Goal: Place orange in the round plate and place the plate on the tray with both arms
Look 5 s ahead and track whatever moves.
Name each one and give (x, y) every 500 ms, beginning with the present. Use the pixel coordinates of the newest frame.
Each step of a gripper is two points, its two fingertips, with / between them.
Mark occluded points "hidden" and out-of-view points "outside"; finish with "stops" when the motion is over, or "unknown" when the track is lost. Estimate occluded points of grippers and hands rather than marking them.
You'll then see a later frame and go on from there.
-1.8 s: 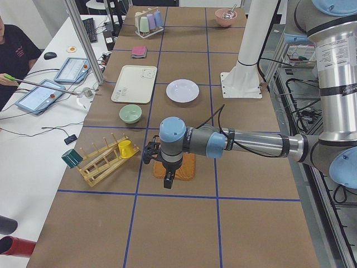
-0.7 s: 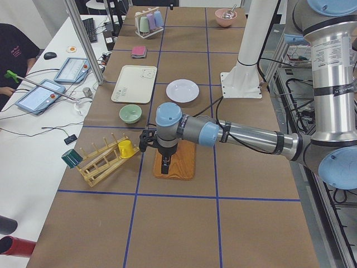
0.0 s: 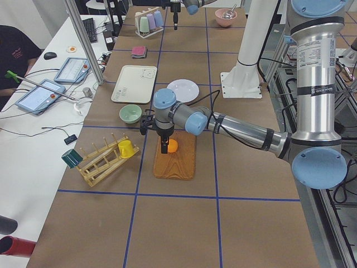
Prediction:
orange: (171, 146) (171, 146) (171, 146) (171, 146) (171, 145) (170, 142) (169, 138) (167, 118) (174, 104) (179, 93) (181, 92)
left gripper: (164, 154)/(165, 149) (164, 152)/(166, 147) (165, 151)/(166, 145) (167, 151)/(168, 144) (170, 151)/(170, 143) (170, 148)/(170, 140) (170, 144)/(170, 137) (169, 124)/(168, 117) (176, 109)/(175, 103) (182, 98)/(180, 91) (184, 97)/(182, 91)
right gripper: (176, 30)/(176, 27) (180, 39)/(180, 36) (184, 48)/(183, 46) (186, 52)/(185, 49) (187, 53)/(187, 50) (187, 55)/(187, 52) (188, 57)/(188, 54) (184, 64)/(185, 61) (182, 71)/(182, 68) (181, 77)/(181, 74) (183, 80)/(183, 76)

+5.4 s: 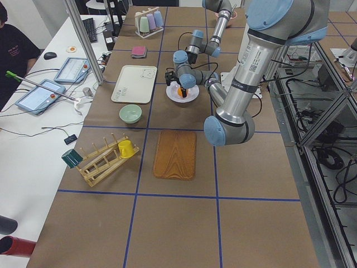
orange: (182, 92) (182, 94) (181, 97) (180, 99) (166, 93) (153, 86) (140, 80) (132, 82) (130, 82) (132, 81) (133, 80)
round white plate: (182, 90) (182, 93) (182, 95) (181, 96) (168, 89) (155, 83) (144, 77) (137, 77) stops
left gripper: (185, 97)/(183, 90) (181, 97)/(179, 91) (177, 96)/(176, 91) (173, 96)/(172, 92) (167, 102)/(166, 98) (160, 109)/(161, 105) (155, 115)/(156, 111) (154, 116)/(155, 112) (153, 117)/(155, 113) (153, 118)/(154, 114) (152, 121)/(153, 116)
right gripper: (184, 82)/(184, 78) (184, 83)/(184, 80) (183, 84)/(183, 81) (182, 85)/(182, 82) (173, 79)/(172, 77) (163, 73)/(162, 71) (154, 68)/(153, 66) (147, 67)/(146, 65) (147, 67)/(146, 64) (152, 64)/(151, 61) (158, 57)/(158, 54)

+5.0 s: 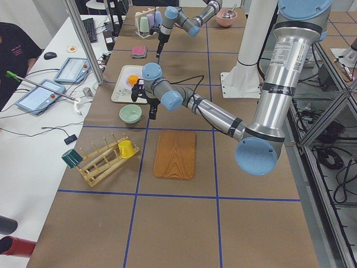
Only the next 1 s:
green-handled reacher stick: (45, 89) (51, 88) (57, 88)
left gripper: (152, 119)/(153, 115) (152, 138)/(153, 134) (151, 157)/(153, 152)
right gripper: (157, 58)/(157, 55) (161, 40)/(161, 38) (164, 22)/(164, 20)

